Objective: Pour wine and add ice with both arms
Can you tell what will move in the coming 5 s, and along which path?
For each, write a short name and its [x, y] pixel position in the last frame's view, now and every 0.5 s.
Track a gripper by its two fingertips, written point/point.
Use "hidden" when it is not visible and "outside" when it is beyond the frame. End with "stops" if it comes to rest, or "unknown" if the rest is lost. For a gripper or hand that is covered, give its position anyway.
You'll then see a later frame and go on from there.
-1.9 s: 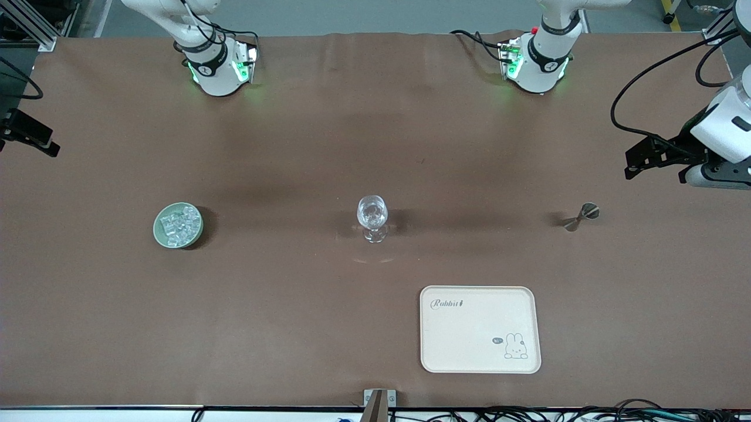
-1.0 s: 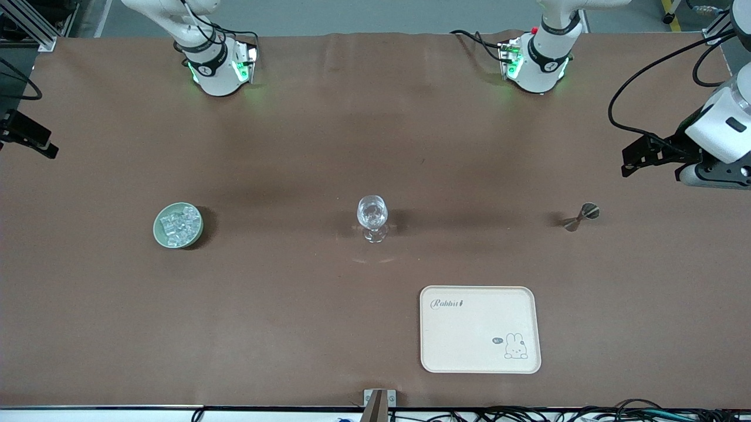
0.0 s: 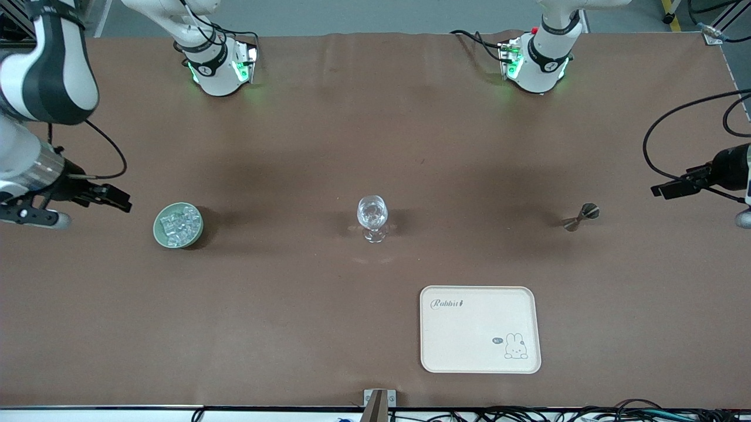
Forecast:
robot's left gripper: [654, 191]/[686, 175] [666, 214]/[678, 189] [664, 231]/[664, 202] [640, 239]/[637, 210] [622, 243]/[615, 214] [603, 229]/[597, 201] [599, 231]/[591, 202] [597, 235]/[588, 206] [589, 232]/[579, 204] [583, 231]/[575, 208] [582, 230]/[575, 212]
robot's right gripper: [89, 203]/[127, 208] [122, 230]/[155, 235] [147, 234]/[177, 239] [155, 234]/[182, 238] [162, 236]/[181, 239] [168, 236]/[177, 238] [173, 236]/[174, 236] [171, 232]/[171, 232] [163, 227]/[179, 230] [161, 223]/[185, 228] [168, 223]/[186, 227]

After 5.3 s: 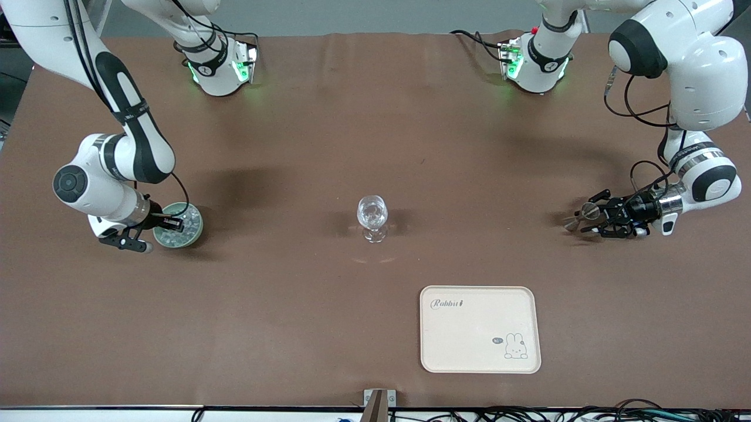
metal jigger: [582, 217] [582, 217] [583, 217] [586, 218] [594, 216] [599, 212] [593, 208] [583, 207] [577, 207] [556, 207] [527, 207]
robot's left gripper: [582, 230]/[576, 215] [581, 231]/[575, 216] [577, 230]/[572, 217] [578, 226]/[575, 220] [586, 225]/[583, 218] [592, 219]/[589, 212] [582, 216]/[580, 208] [573, 215]/[572, 207] [568, 215]/[567, 207] [544, 213]/[543, 205] [515, 217]/[515, 209]
robot's right gripper: [171, 226]/[180, 228] [175, 226]/[176, 226] [168, 224]/[171, 225] [165, 219]/[187, 223] [172, 221]/[187, 224] [177, 225]/[177, 225] [171, 219]/[175, 220] [181, 209]/[199, 216] [182, 210]/[198, 215] [180, 212]/[196, 217] [187, 212]/[193, 214]

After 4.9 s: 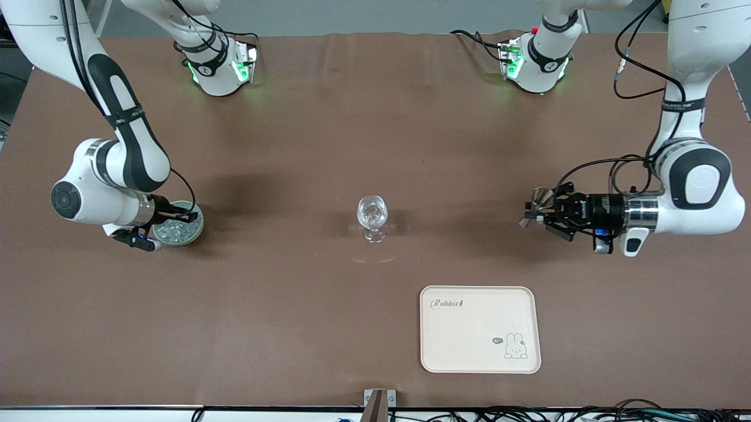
metal jigger: [535, 207] [502, 207] [469, 207] [441, 207] [416, 210] [402, 214] [390, 218] [389, 220] [392, 224] stops
clear ice cube: [192, 216] [172, 217] [151, 219] [150, 220] [165, 217] [184, 205] [204, 189] [177, 163] [169, 155] stops
robot's left gripper: [524, 215]/[525, 207] [491, 223]/[492, 214] [461, 220]/[462, 211] [432, 215]/[434, 207] [417, 222]/[419, 214] [400, 231]/[401, 223] [395, 232]/[397, 224] stops
robot's right gripper: [185, 212]/[195, 215] [182, 211]/[188, 213] [149, 220]/[156, 222] [114, 226]/[122, 228] [150, 219]/[158, 222] [203, 204]/[211, 207] [199, 193]/[207, 197] [154, 157]/[163, 161] stops

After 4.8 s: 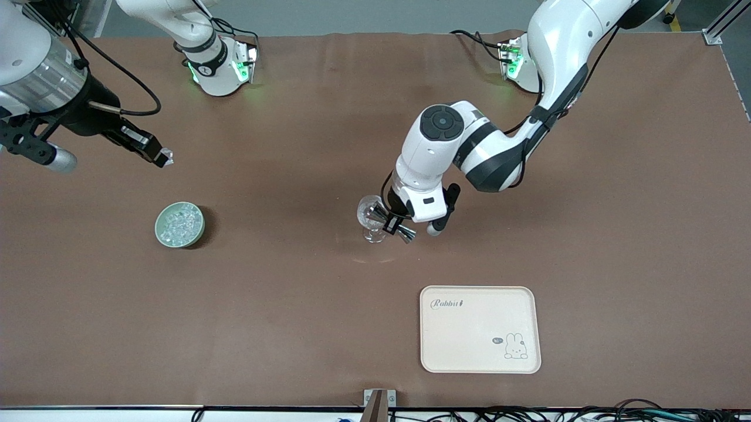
metal jigger: [394, 225] [397, 223] [397, 222] [395, 220] [396, 218] [410, 225] [438, 252] [468, 280] [487, 299] [492, 305] [490, 310]
clear ice cube: [169, 156] [169, 156] [169, 156] [169, 156] [186, 152] [244, 152] [325, 180] [368, 200] [377, 206] [378, 207] [375, 213]
robot's left gripper: [389, 230]/[392, 224] [392, 229]/[396, 223] [394, 228]/[397, 222] [391, 228]/[393, 221] [390, 224]/[393, 216] [410, 237]/[413, 229] [439, 263]/[440, 256] [463, 292]/[462, 284] [484, 310]/[482, 302] [492, 319]/[489, 310] [484, 321]/[481, 314]
robot's right gripper: [155, 158]/[164, 162] [155, 158]/[164, 162] [155, 158]/[164, 162] [155, 158]/[164, 162] [167, 155]/[176, 159] [233, 155]/[242, 159] [325, 191]/[332, 195] [356, 201]/[363, 205] [364, 206]/[371, 210] [365, 205]/[372, 209] [358, 202]/[377, 212]

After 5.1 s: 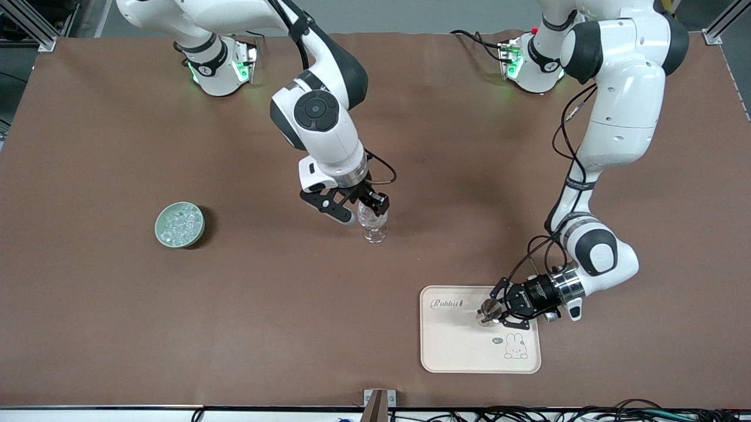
robot's left gripper: [483, 322]/[479, 314] [478, 323]/[475, 315] [475, 324]/[472, 316] [473, 325]/[470, 317] [473, 326]/[470, 317] [475, 328]/[470, 316] [484, 335]/[473, 305] [508, 333]/[498, 298] [545, 323]/[537, 287] [610, 324]/[597, 287] [636, 273]/[642, 250]
robot's right gripper: [356, 201]/[378, 212] [312, 208]/[345, 226] [194, 214]/[232, 232] [80, 182]/[124, 198] [7, 169]/[55, 177] stops

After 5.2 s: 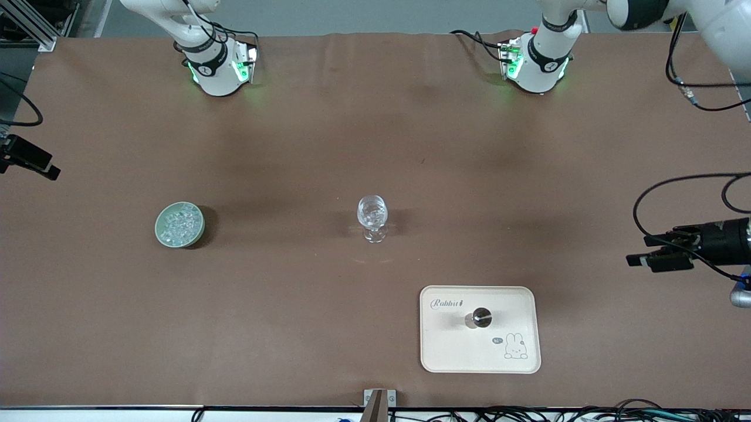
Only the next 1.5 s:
robot's left gripper: [627, 260]/[644, 242] [604, 218]/[648, 215] [599, 184]/[648, 185] [580, 173]/[625, 173]

